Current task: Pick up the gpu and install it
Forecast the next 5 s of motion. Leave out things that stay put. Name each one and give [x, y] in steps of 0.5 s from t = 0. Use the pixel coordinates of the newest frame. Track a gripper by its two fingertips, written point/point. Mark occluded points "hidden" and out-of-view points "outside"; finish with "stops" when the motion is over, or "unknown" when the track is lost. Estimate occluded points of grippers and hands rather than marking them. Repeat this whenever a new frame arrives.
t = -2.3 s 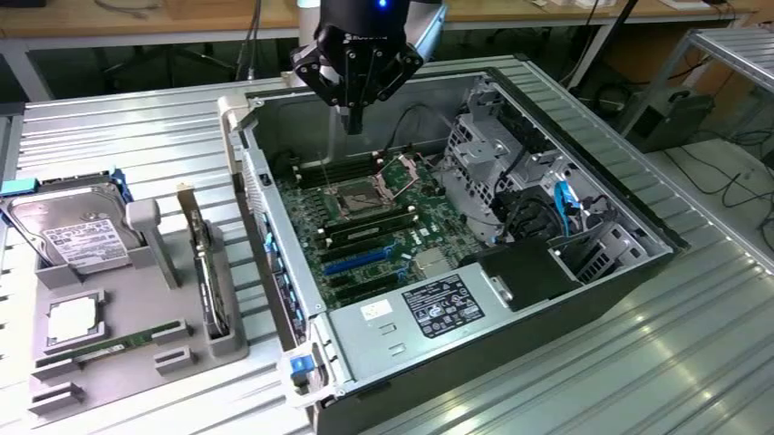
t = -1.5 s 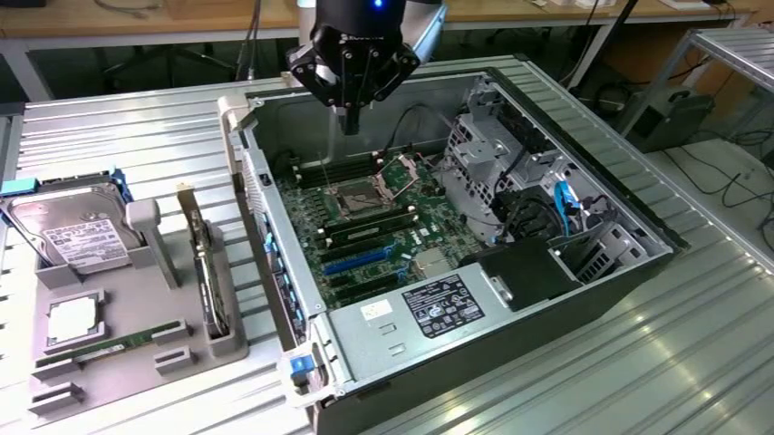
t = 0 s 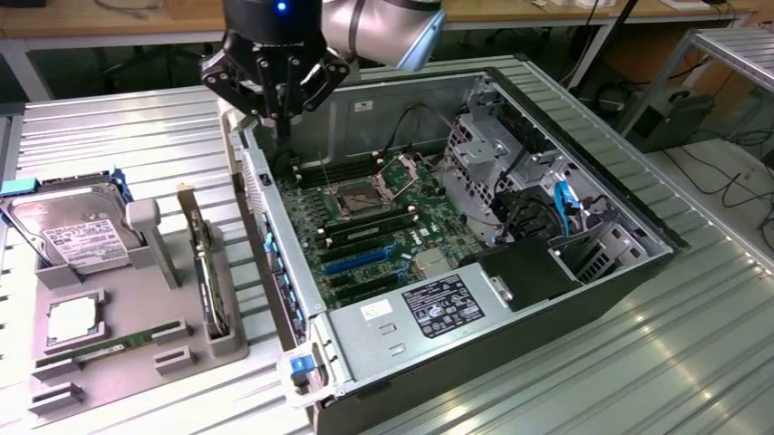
gripper: [355, 136]/[355, 136] [337, 139]/[336, 139] [315, 144]/[315, 144] [295, 149]/[294, 149] [279, 157]/[279, 157] [270, 167]/[270, 167] [265, 177]/[264, 177] [265, 177]/[264, 177] [265, 177]/[264, 177] [265, 177]/[264, 177] [278, 176]/[251, 178]

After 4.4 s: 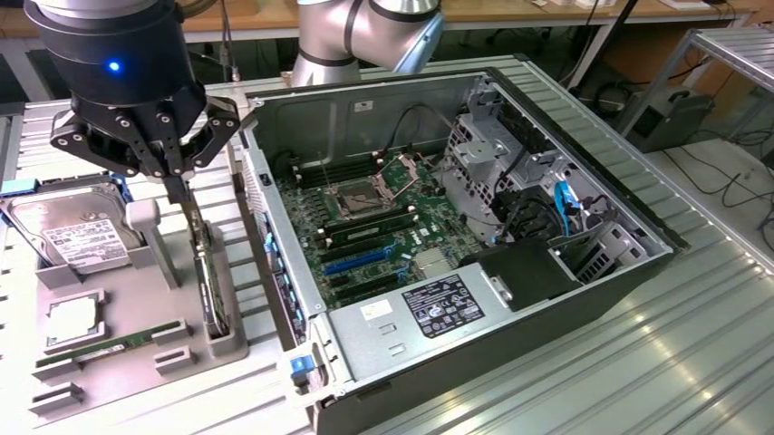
gripper: [265, 177]/[264, 177] [275, 177]/[254, 178] [278, 176]/[251, 178] [278, 178]/[252, 181] [273, 187]/[247, 189] [273, 194]/[248, 196] [275, 202]/[250, 205] [276, 210]/[251, 213] [277, 219]/[253, 221] [279, 228]/[255, 230] [280, 235]/[257, 237]

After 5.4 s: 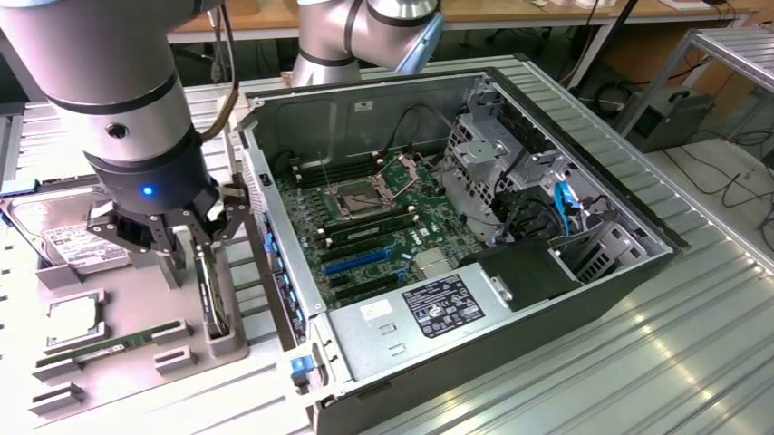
gripper: [283, 241]/[260, 243] [285, 246]/[262, 248] [286, 251]/[264, 253] [288, 256]/[266, 258] stops

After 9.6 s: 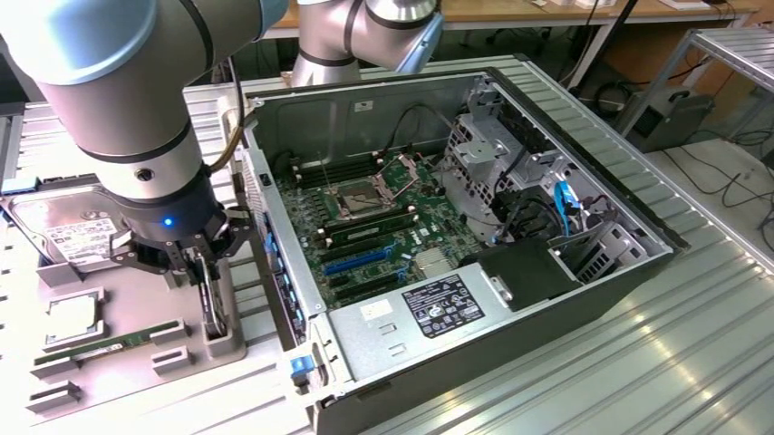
graphics card: [206, 273] [204, 271] [203, 268] [200, 261] [197, 251] [194, 238] [194, 221] [197, 205] [210, 195] [223, 184] [235, 174]
gripper: [282, 258]/[269, 261] [282, 258]/[268, 261] [281, 253]/[268, 255] [279, 242]/[265, 244] [278, 230]/[263, 232] [278, 213]/[263, 215] [280, 194]/[264, 196] [284, 168]/[267, 170] [298, 146]/[280, 148] [310, 140]/[293, 142] [324, 139]/[307, 141]

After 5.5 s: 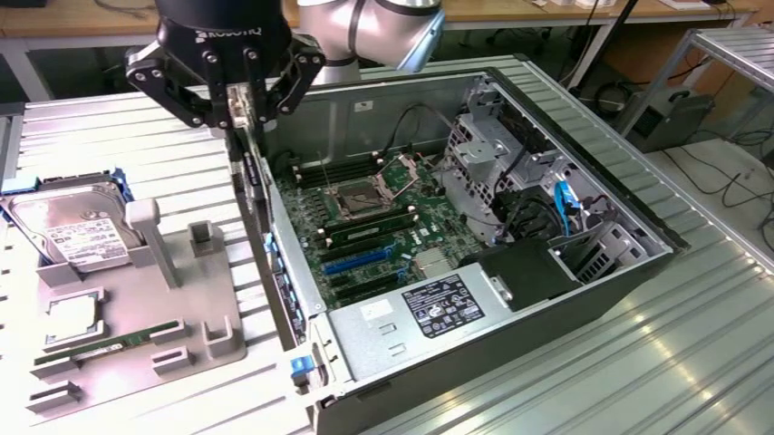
graphics card: [248, 164] [273, 165] [298, 166] [324, 167] [350, 170] [377, 174] [399, 178] [401, 179] stops
gripper: [338, 139]/[321, 141] [358, 139]/[341, 140] [377, 139]/[361, 140] [397, 142]/[381, 143] [422, 148]/[407, 150] [447, 154]/[433, 156] [463, 159]/[449, 161] stops

